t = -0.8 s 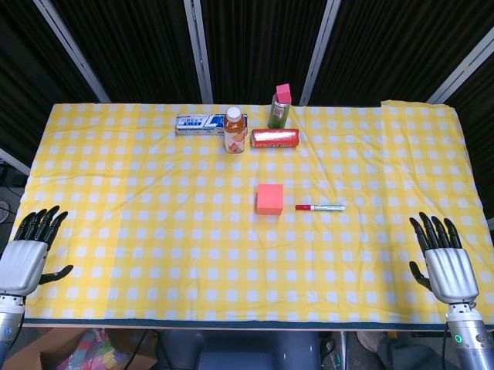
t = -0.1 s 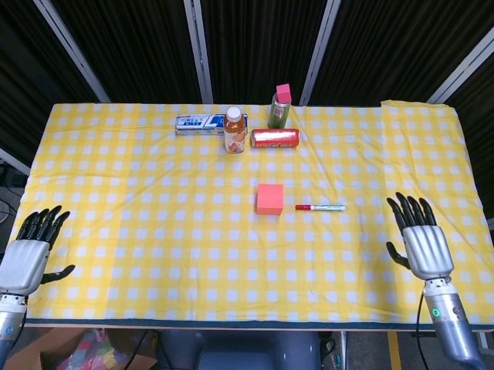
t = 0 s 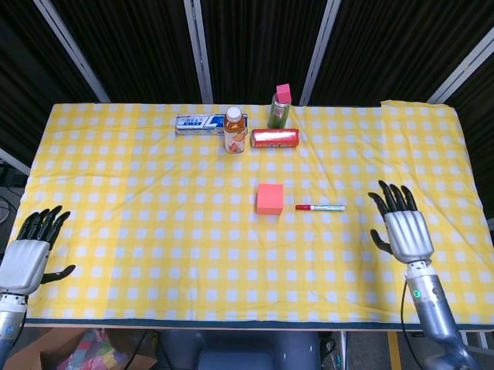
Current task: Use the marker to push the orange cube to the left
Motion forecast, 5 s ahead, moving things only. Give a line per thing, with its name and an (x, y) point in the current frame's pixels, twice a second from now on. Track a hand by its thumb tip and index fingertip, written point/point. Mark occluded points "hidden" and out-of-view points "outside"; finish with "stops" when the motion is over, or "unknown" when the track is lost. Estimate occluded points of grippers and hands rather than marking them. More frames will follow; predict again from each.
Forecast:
orange cube: (270, 199) (270, 199) (270, 199) (270, 199) (270, 199) (270, 199) (270, 199) (270, 199) (268, 199) (252, 197) (242, 197)
marker with red cap: (320, 207) (320, 207) (320, 207) (320, 207) (320, 207) (320, 208) (320, 206) (319, 205) (306, 205) (288, 203) (278, 203)
right robot hand: (372, 230)/(369, 193) (329, 210)/(326, 183) (326, 212)/(324, 187) (325, 213)/(323, 192) (323, 212)/(323, 196) (324, 211)/(324, 201) (325, 209)/(325, 201) (324, 208)/(325, 201) (310, 207)/(311, 200) (292, 205)/(293, 198) (283, 206)/(282, 198)

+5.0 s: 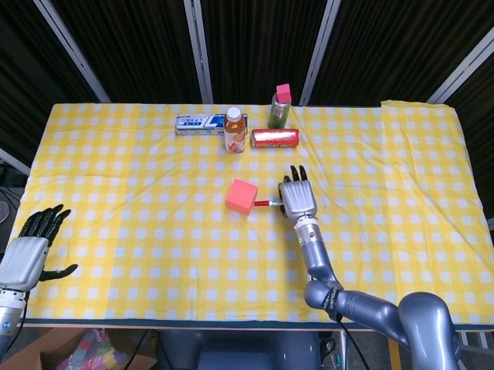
orange cube: (242, 197) (242, 197) (232, 197) (219, 199) (214, 200) (214, 200) (202, 203) (191, 206) stops
marker with red cap: (278, 203) (283, 200) (272, 197) (257, 199) (257, 200) (257, 199) (242, 198) (230, 201) (262, 204) (294, 207) (312, 210)
right robot hand: (283, 206)/(282, 198) (287, 203)/(287, 195) (277, 200)/(276, 192) (262, 202)/(260, 194) (262, 203)/(261, 195) (262, 202)/(261, 194) (246, 201)/(245, 193) (235, 204)/(234, 197) (267, 207)/(266, 199) (298, 209)/(298, 201) (317, 212)/(316, 197)

